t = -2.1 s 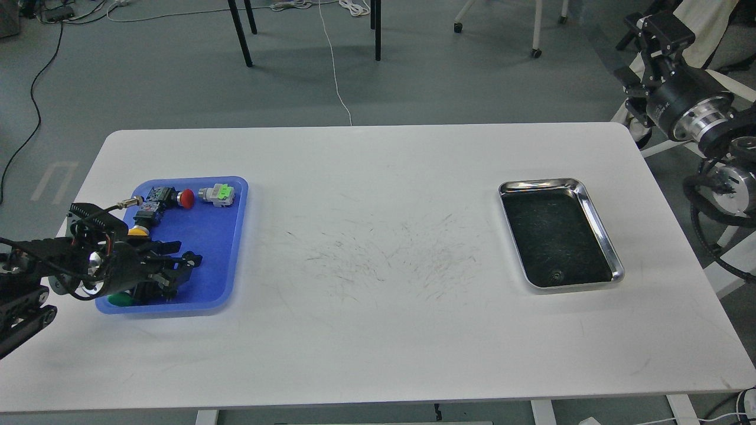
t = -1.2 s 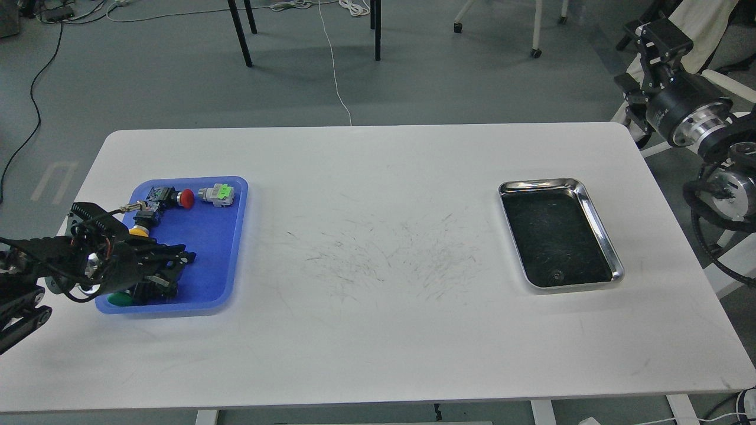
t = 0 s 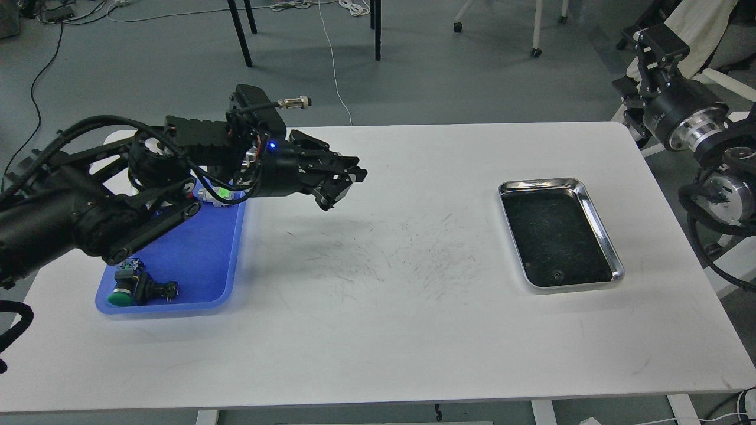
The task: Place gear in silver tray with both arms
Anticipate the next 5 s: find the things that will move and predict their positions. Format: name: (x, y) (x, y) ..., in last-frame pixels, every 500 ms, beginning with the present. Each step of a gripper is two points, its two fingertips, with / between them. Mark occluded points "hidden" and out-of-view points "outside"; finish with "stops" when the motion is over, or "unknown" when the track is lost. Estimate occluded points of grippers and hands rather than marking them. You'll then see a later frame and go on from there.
robot's left gripper: (365, 171)/(365, 170) (457, 263)/(457, 262) (463, 266)/(463, 266) (454, 267)/(453, 266) (453, 270)/(448, 265) (458, 274)/(443, 261) (465, 213)/(438, 199) (321, 25)/(297, 45) (136, 6)/(142, 51) (91, 34)/(124, 82) (89, 50)/(125, 96)
robot's right gripper: (631, 31)/(621, 79) (632, 29)/(624, 77) (628, 24)/(623, 71) (627, 27)/(624, 73) (628, 25)/(625, 72) (627, 23)/(624, 70) (619, 21)/(618, 69) (559, 1)/(569, 47) (420, 111)/(458, 119) (377, 209)/(411, 182) (411, 255)/(434, 217)

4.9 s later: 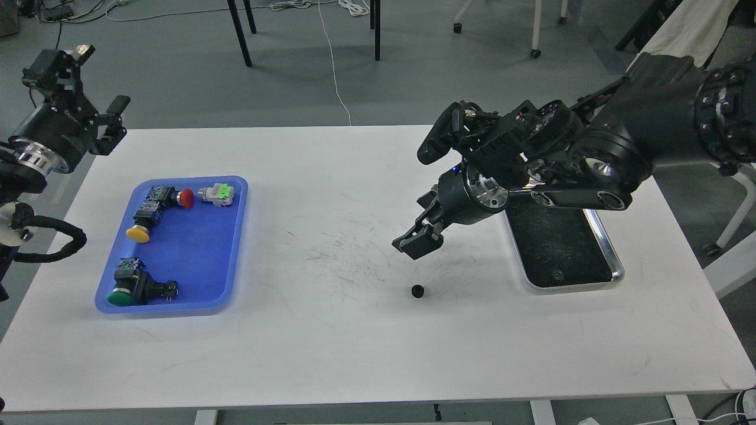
robot's left gripper: (90, 49)/(125, 95) (83, 47)/(119, 94) (63, 40)/(102, 87) (60, 38)/(99, 86) (48, 35)/(88, 84) (31, 32)/(72, 82) (27, 31)/(70, 81) (24, 31)/(67, 80) (23, 32)/(66, 82) (23, 36)/(66, 85) (12, 36)/(60, 84)
robot's right gripper: (403, 249)/(426, 210) (417, 279)/(439, 241) (437, 292)/(456, 260) (398, 284)/(418, 253) (413, 306)/(432, 275) (419, 304)/(434, 281) (417, 300)/(433, 278) (414, 297)/(427, 278) (415, 300)/(427, 281) (417, 303)/(426, 288) (417, 299)/(424, 289)

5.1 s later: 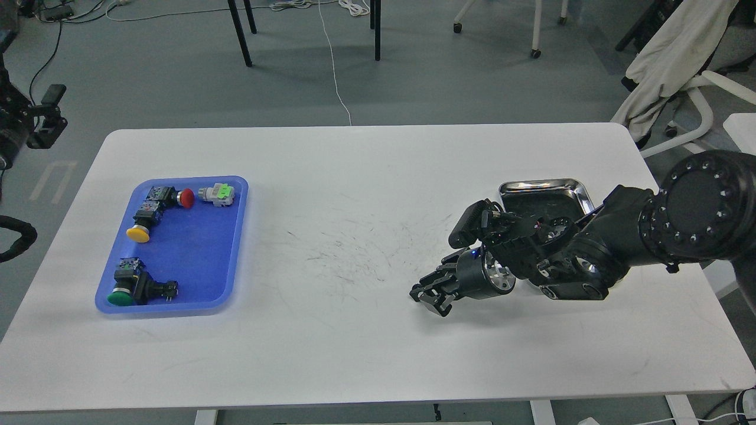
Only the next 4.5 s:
small black gear: (417, 290) (417, 276) (444, 231) (512, 217) (549, 228) (547, 231) stops
robot's left gripper: (12, 36)/(60, 84) (7, 36)/(54, 84) (7, 40)/(54, 88) (11, 44)/(57, 92) (12, 54)/(57, 101) (12, 57)/(56, 104) (12, 59)/(57, 106) (18, 59)/(62, 105) (72, 52)/(114, 99) (130, 56)/(166, 102)
robot's right gripper: (419, 297)/(423, 289) (422, 282)/(422, 281) (433, 235)/(434, 234) (521, 213)/(521, 213) (556, 231)/(557, 230) (547, 236)/(562, 228) (527, 216)/(559, 201) (526, 55)/(554, 74) outside/(568, 30) (567, 19)/(545, 71)

